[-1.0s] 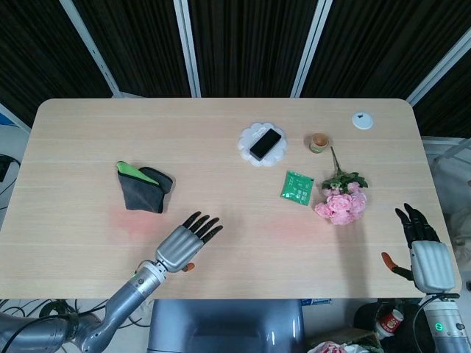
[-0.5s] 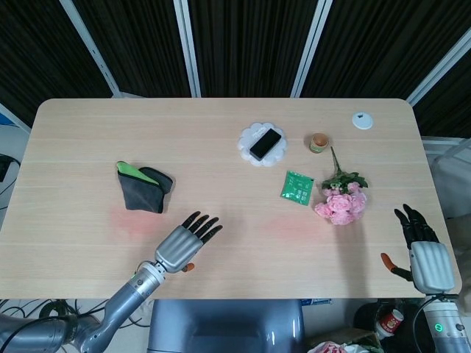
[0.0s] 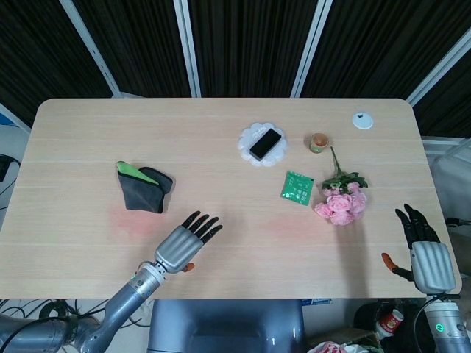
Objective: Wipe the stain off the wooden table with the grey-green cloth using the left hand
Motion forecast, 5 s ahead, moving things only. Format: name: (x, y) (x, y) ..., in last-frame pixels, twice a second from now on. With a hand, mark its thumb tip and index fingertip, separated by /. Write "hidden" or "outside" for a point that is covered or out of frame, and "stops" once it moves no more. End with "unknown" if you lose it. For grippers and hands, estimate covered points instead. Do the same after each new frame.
grey-green cloth: (144, 188) (144, 188) (144, 188) (144, 188) (144, 188) (145, 188) (153, 186) (179, 187) (203, 212) (198, 211) (169, 197)
left robot hand: (194, 265)/(222, 226) (192, 261)/(220, 222) (173, 236)/(197, 195) (125, 211)/(144, 169) (117, 201)/(134, 160) (131, 197)/(146, 163) (139, 192)/(148, 175) (162, 193)/(172, 174) (191, 212)/(200, 196) (190, 214)/(199, 202) (162, 201)/(171, 188)

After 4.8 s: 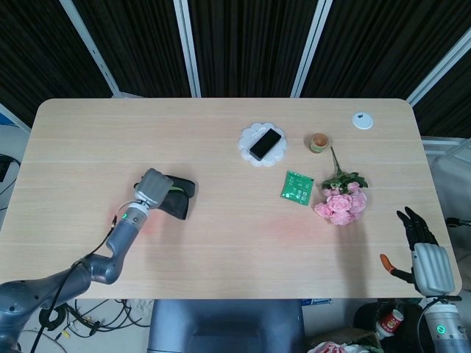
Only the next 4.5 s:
grey-green cloth: (169, 195) (169, 200) (214, 226) (231, 231) (172, 204) (138, 199) (170, 224) (194, 218) (187, 189) (170, 177)
left robot hand: (162, 199)/(171, 187) (162, 204)/(171, 191) (207, 229)/(217, 217) (222, 234)/(233, 222) (164, 210)/(174, 198) (130, 206)/(138, 193) (165, 231)/(174, 217) (187, 223)/(197, 207) (178, 193)/(185, 168) (143, 178)/(151, 141)

